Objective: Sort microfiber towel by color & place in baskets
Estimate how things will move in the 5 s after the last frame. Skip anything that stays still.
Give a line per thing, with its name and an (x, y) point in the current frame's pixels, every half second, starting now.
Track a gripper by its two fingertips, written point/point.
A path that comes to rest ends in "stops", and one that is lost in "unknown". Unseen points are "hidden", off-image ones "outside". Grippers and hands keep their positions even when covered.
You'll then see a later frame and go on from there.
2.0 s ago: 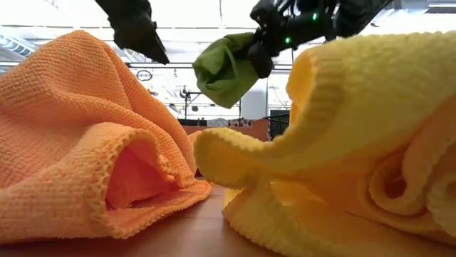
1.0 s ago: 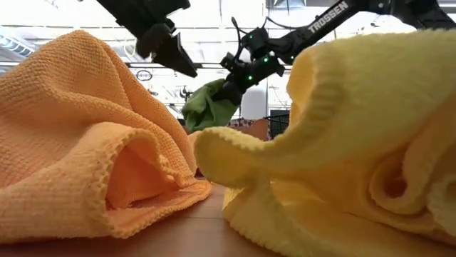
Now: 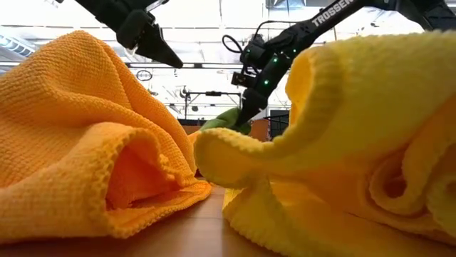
green towel: (224, 129) (225, 133) (225, 133) (225, 143) (225, 143) (225, 143) (225, 143) (225, 143) hidden hidden hidden
orange towel with white tag: (217, 158) (217, 158) (217, 158) (217, 158) (217, 158) (217, 158) (220, 159) (225, 160) (227, 143) (227, 123) (231, 82)
robot's left gripper: (181, 63)/(181, 65) (181, 63)/(181, 65) (182, 63)/(181, 65) (182, 63)/(181, 64) (190, 69)/(190, 70) (199, 91)/(199, 93) (200, 113)/(203, 117) (200, 151)/(201, 162) (210, 163)/(211, 164) (218, 102)/(218, 102) (215, 4)/(215, 4)
robot's right gripper: (235, 124)/(236, 122) (245, 104)/(247, 106) (227, 120)/(227, 120) (228, 134)/(228, 134) (235, 111)/(237, 112) (274, 102)/(273, 106) (278, 77)/(277, 83) (283, 70)/(280, 78) (292, 57)/(289, 65) (288, 72)/(288, 78) (277, 49)/(277, 54)

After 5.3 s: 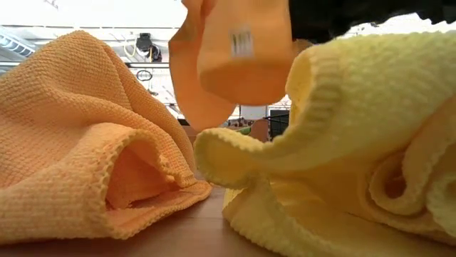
orange towel with white tag: (234, 54) (242, 40) (249, 35) (257, 40) (263, 50) (263, 50) (265, 51) (266, 47) (269, 40) (262, 50) (230, 54)
robot's left gripper: outside outside outside outside (227, 50)/(222, 46) outside (229, 5)/outside (250, 10)/outside (247, 6)/outside (241, 24)/(241, 24) (221, 17)/(221, 17)
robot's right gripper: (259, 18)/(262, 28) (249, 2)/(252, 19) outside/(238, 16) (240, 2)/(240, 3) (246, 12)/(246, 12) (255, 10)/(255, 10) outside outside outside (264, 20)/(264, 16) outside/(296, 11)

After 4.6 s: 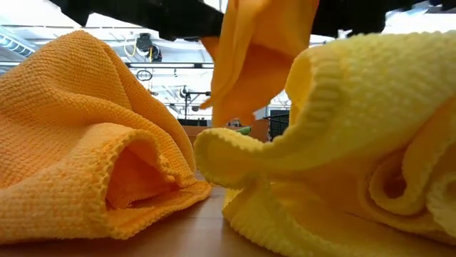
orange towel with white tag: (261, 51) (225, 54) (225, 68) (217, 69) (215, 65) (271, 51) hidden hidden hidden hidden hidden
robot's left gripper: (239, 27)/(239, 27) (219, 27)/(219, 27) (217, 45)/(217, 45) (216, 41)/(216, 41) (216, 38)/(216, 38) (201, 52)/(205, 49) (209, 52)/(214, 50) (216, 56)/(221, 51) (221, 63)/(221, 51) (220, 60)/(217, 47) (220, 60)/(216, 46)
robot's right gripper: (271, 24)/(272, 19) outside/(296, 8) outside/(261, 10) (217, 48)/(242, 61) (220, 58)/(222, 59) (274, 18)/(274, 18) (338, 63)/(338, 63) (322, 115)/(322, 115) (320, 131)/(321, 131) (316, 128)/(326, 131) (324, 115)/(328, 117)

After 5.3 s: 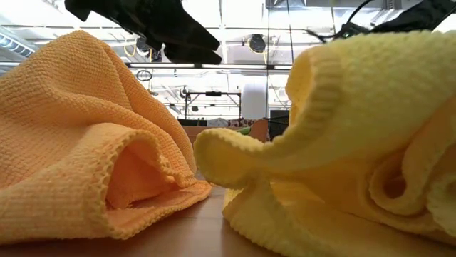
orange towel: (85, 146) (85, 146) (85, 146) (85, 146) (85, 146) (85, 146) (85, 146) (85, 146) (85, 146) (87, 149) (123, 132)
robot's left gripper: (220, 59)/(215, 45) (216, 59)/(209, 46) (209, 80)/(211, 82) (194, 115)/(196, 119) (190, 119)/(191, 122) (189, 109)/(191, 112) (171, 112)/(171, 117) (179, 106)/(180, 111) (140, 74)/(127, 67) (101, 81)/(13, 45) (127, 105)/(115, 105)
robot's right gripper: (330, 139)/(330, 139) (327, 127)/(327, 127) (332, 115)/(332, 115) (335, 85)/(335, 85) (338, 82)/(338, 82) (319, 66)/(319, 66) (317, 49)/(317, 49) (321, 46)/(320, 46) (321, 26)/(321, 26) (313, 15)/(313, 15) (313, 8)/(313, 8)

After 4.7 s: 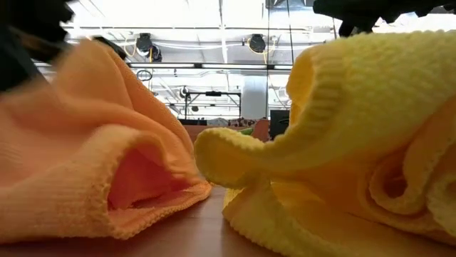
orange towel: (88, 151) (151, 113) (224, 57) (232, 64) (237, 63) (266, 63) (296, 63) (324, 79) hidden hidden hidden
robot's left gripper: (122, 117)/(59, 113) (153, 61)/(151, 61) (207, 23)/(207, 23) (215, 34)/(215, 34) (218, 25)/(218, 25) (219, 23)/(219, 23) (217, 32)/(218, 29) (217, 32)/(218, 28) (219, 29)/(218, 23) (223, 33)/(219, 26) (224, 42)/(220, 37)
robot's right gripper: (314, 8)/(314, 8) (312, 6)/(312, 6) outside outside (229, 30)/(235, 37) (237, 32)/(237, 33) (288, 25)/(288, 25) (319, 38)/(319, 38) (337, 71)/(337, 71) (345, 97)/(345, 97) (351, 106)/(351, 106)

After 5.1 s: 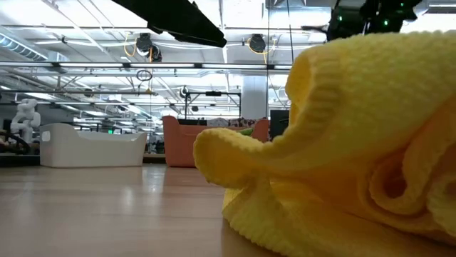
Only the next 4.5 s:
robot's left gripper: (224, 42)/(220, 37) (226, 39)/(223, 33) (226, 39)/(222, 33) (225, 38)/(222, 33) (225, 38)/(221, 32) (226, 36)/(221, 29) (226, 35)/(220, 27) (227, 33)/(220, 23) outside (250, 1)/outside
robot's right gripper: (354, 114)/(354, 114) (360, 138)/(360, 138) (358, 132)/(363, 131) (356, 98)/(369, 97) (356, 115)/(360, 114) (369, 140)/(369, 140) (358, 130)/(359, 130) (335, 74)/(336, 74) (315, 29)/(315, 29) (364, 13)/(363, 14)

